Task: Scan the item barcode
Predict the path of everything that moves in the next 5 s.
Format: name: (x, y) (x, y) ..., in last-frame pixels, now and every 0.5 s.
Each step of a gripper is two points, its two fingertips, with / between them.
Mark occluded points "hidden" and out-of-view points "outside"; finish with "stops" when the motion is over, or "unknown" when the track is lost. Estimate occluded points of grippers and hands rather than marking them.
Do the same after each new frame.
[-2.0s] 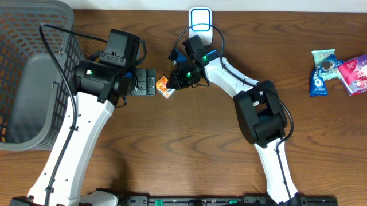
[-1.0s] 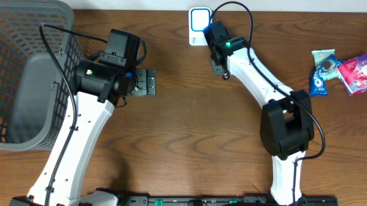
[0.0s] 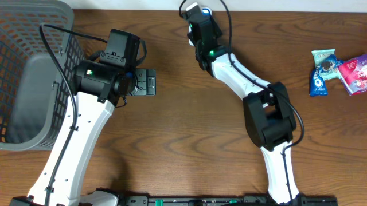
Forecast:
small orange packet: hidden hidden hidden hidden (347, 107) (346, 107) (343, 98) (335, 88) stops
right gripper: (197, 31)/(204, 30) (257, 29)/(264, 28) (302, 33)/(310, 31) (324, 46)/(335, 38) (346, 60)/(360, 46) (349, 100)/(354, 103) (342, 103)/(348, 100) (334, 92)/(341, 86) (360, 82)/(366, 76) (290, 114)/(313, 105) (284, 128)/(307, 115)

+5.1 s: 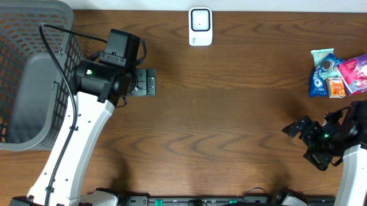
left gripper: (110, 85)/(147, 85) (110, 85)/(147, 85) (110, 85)/(147, 85) (110, 85)/(147, 85) (110, 85)/(147, 85) (110, 85)/(147, 85) (110, 85)/(147, 85) (110, 85)/(147, 85) (109, 88)/(146, 88) (104, 100)/(141, 100) (91, 118)/(128, 117)
right gripper: (283, 130)/(306, 117) (256, 122)/(255, 105) (255, 109)/(286, 104) (263, 111)/(295, 108) (265, 113)/(298, 111) (265, 115)/(299, 113) stops

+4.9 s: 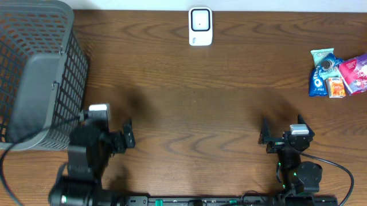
left gripper: (92, 119)/(130, 118) (88, 116)/(123, 113) (89, 113)/(123, 112) (95, 115)/(129, 116) stops

